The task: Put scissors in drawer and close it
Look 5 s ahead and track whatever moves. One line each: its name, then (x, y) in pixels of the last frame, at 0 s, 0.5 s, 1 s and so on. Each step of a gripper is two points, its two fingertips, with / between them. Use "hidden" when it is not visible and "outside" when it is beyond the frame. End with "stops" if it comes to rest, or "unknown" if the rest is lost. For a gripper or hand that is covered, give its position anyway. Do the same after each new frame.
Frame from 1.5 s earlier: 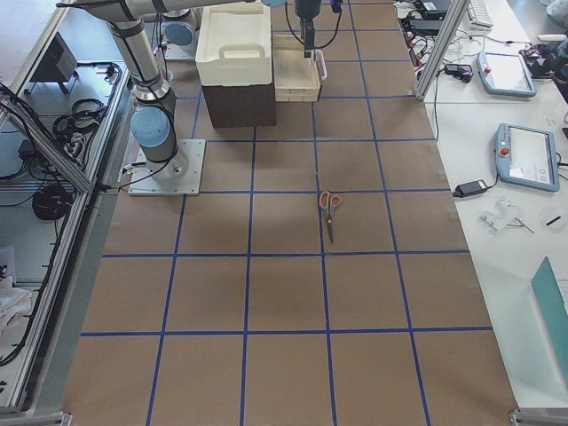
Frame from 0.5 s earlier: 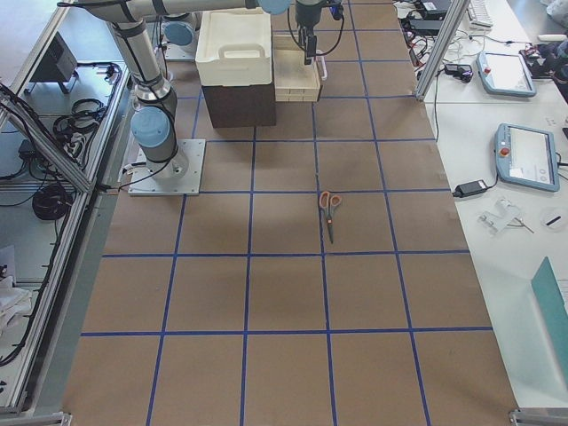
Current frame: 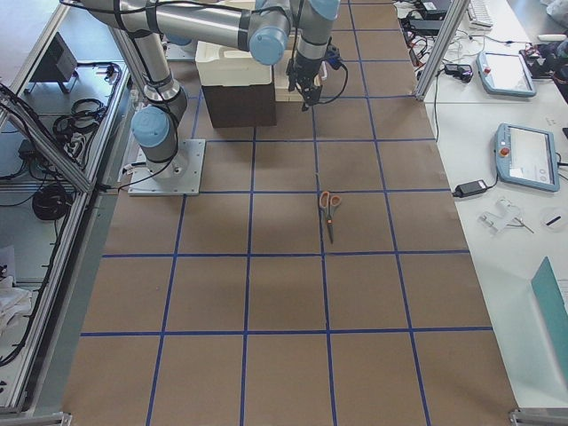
left gripper: (304, 110)/(292, 91) (299, 144)/(303, 134) (293, 178)/(314, 177) (295, 199)/(323, 202) (303, 209)/(330, 211) (309, 215)/(336, 216) (310, 214)/(337, 214) (313, 215)/(337, 215) (316, 216)/(337, 216) (320, 217)/(334, 217) (323, 217)/(331, 217)

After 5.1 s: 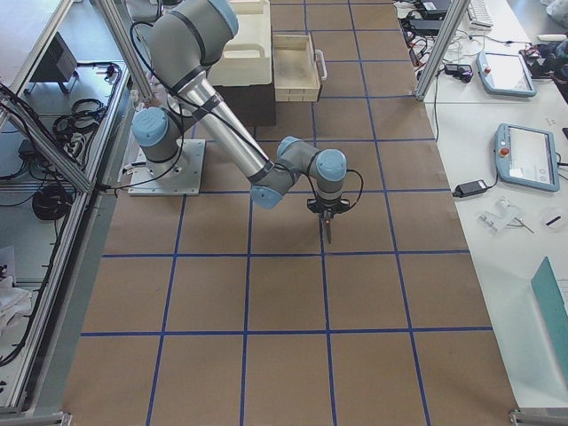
orange-handled scissors: (328, 215) (328, 188) (329, 160) (327, 126) (317, 79) (308, 67) (299, 54) (295, 53) (293, 55) (292, 58) (291, 62)
left gripper: (324, 217)/(330, 217) (325, 189)/(331, 189) (326, 161)/(332, 161) (324, 127)/(330, 127) (315, 81)/(320, 81) (305, 68)/(311, 68) (296, 56)/(302, 56) (292, 55)/(298, 55) (290, 57)/(296, 56) (287, 57)/(296, 56) (284, 54)/(300, 53)

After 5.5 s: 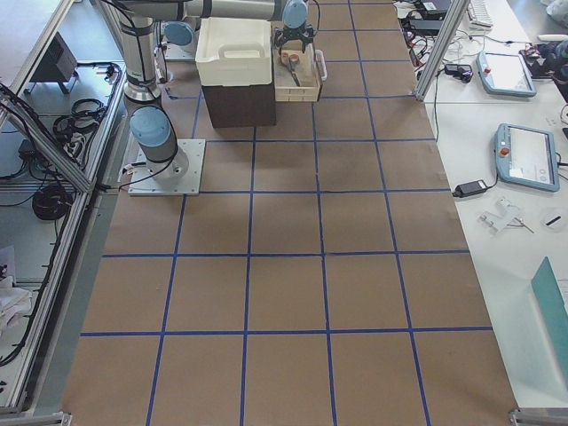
left gripper: (280, 52)/(304, 51) (289, 54)/(312, 57) (298, 55)/(320, 64) (304, 58)/(319, 71) (304, 59)/(308, 74) (300, 59)/(300, 70) stops
right gripper: outside outside outside outside (344, 57)/(344, 50) (338, 64)/(337, 58) (330, 65)/(329, 59) (326, 63)/(325, 57) (322, 61)/(322, 55) (319, 60)/(318, 54) (314, 60)/(313, 55)

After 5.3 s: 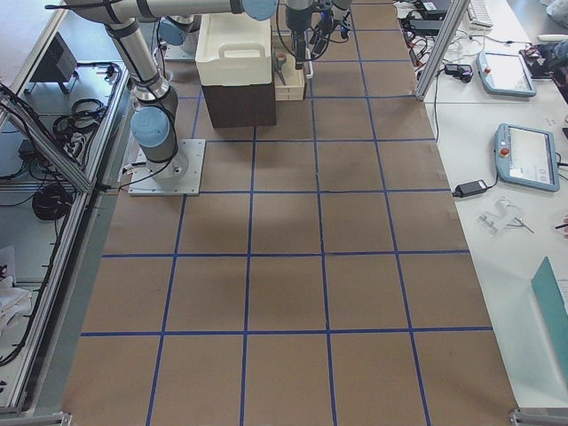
wooden drawer with white handle: (283, 67) (282, 68) (280, 68) (279, 68) (279, 68) (278, 68) (275, 68) (273, 68) (271, 68) stops
right gripper: (311, 60)/(311, 55) (317, 61)/(316, 55) (322, 61)/(321, 55) (320, 62)/(320, 56) (313, 64)/(312, 58) (307, 64)/(306, 59) (303, 62)/(302, 57) (300, 61)/(299, 55) (297, 59)/(296, 54) (295, 57)/(294, 52) (293, 56)/(292, 51)

